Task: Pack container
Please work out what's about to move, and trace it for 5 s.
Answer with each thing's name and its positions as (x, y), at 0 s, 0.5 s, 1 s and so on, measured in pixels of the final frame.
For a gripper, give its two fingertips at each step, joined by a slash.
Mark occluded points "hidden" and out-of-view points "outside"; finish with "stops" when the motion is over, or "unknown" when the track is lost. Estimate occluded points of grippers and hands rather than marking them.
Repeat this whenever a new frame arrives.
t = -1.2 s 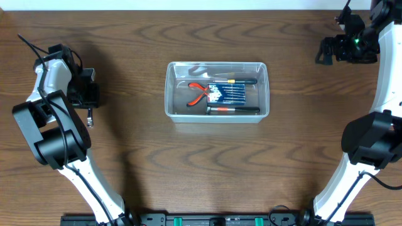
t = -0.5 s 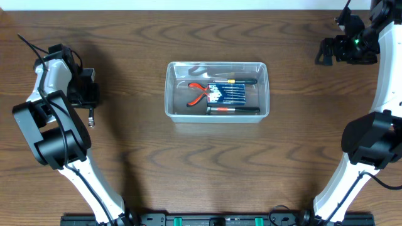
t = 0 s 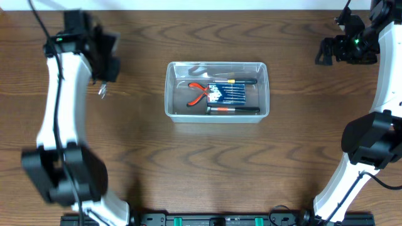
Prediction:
silver metal wrench: (108, 75) (143, 81) (176, 92) (198, 102) (197, 110) stops
robot's left gripper: (110, 69)/(111, 69) (195, 72)/(195, 73) (199, 95)/(199, 96) (194, 79)/(201, 104) (122, 48)/(153, 62) (100, 80)/(136, 88) (102, 115)/(140, 124) (107, 124)/(142, 131) stops
robot's right gripper: (317, 62)/(347, 61) (317, 60)/(347, 59) (317, 61)/(347, 60) (318, 55)/(348, 54) (312, 20)/(346, 15) (316, 38)/(354, 35) (288, 75)/(327, 67) (284, 124)/(318, 120) (284, 125)/(319, 121) (303, 113)/(342, 112) (295, 125)/(331, 124)

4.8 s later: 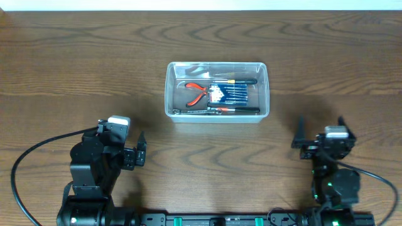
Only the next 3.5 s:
robot's left gripper: (107, 124)/(142, 131) (107, 124)/(142, 131) (107, 124)/(142, 131) (108, 126)/(143, 133) (96, 114)/(135, 116) (109, 123)/(144, 128) stops
robot's right gripper: (299, 119)/(336, 118) (295, 126)/(331, 124) stops

